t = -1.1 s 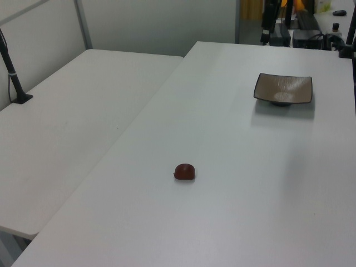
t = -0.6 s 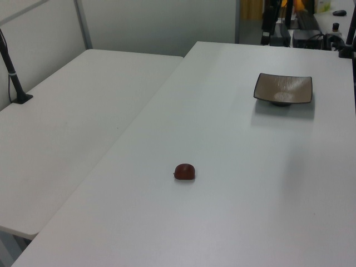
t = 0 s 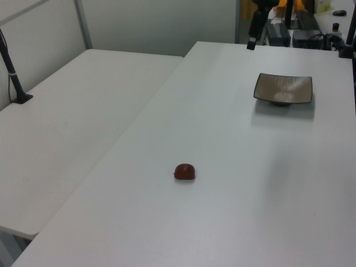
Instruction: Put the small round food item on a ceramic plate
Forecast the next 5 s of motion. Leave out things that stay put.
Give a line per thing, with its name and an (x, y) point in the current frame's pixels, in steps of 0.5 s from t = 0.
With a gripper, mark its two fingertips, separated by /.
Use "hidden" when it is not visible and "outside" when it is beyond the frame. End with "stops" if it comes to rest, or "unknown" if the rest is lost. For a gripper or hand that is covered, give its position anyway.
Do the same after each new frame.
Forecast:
small round dark brown food item: (185, 172) (185, 172) (185, 172) (185, 172) (185, 172) (185, 172) (185, 172) (185, 171) (185, 170) (184, 165) (192, 132)
gripper: (255, 41)/(250, 50) (236, 55)/(228, 63) (214, 83)/(203, 93) (193, 107)/(181, 117) (185, 126)/(173, 138) (187, 147)/(179, 164) (189, 156)/(182, 174) (190, 162)/(184, 179) (188, 168)/(186, 178) (187, 171)/(186, 173) (190, 137)/(189, 139)

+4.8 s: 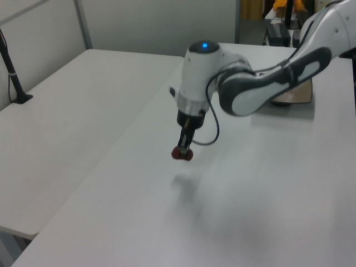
small round dark brown food item: (182, 154) (209, 97) (245, 64) (267, 43) (280, 42) (284, 52) (279, 67) (282, 85) (283, 90) stops
gripper: (184, 157)/(183, 159) (208, 100)/(207, 102) (249, 63)/(248, 64) (268, 45)/(268, 46) (284, 43)/(283, 44) (285, 53)/(285, 54) (281, 69)/(280, 70) (283, 87)/(282, 88) (283, 92)/(282, 96) (287, 88)/(283, 99) (285, 72)/(278, 83)

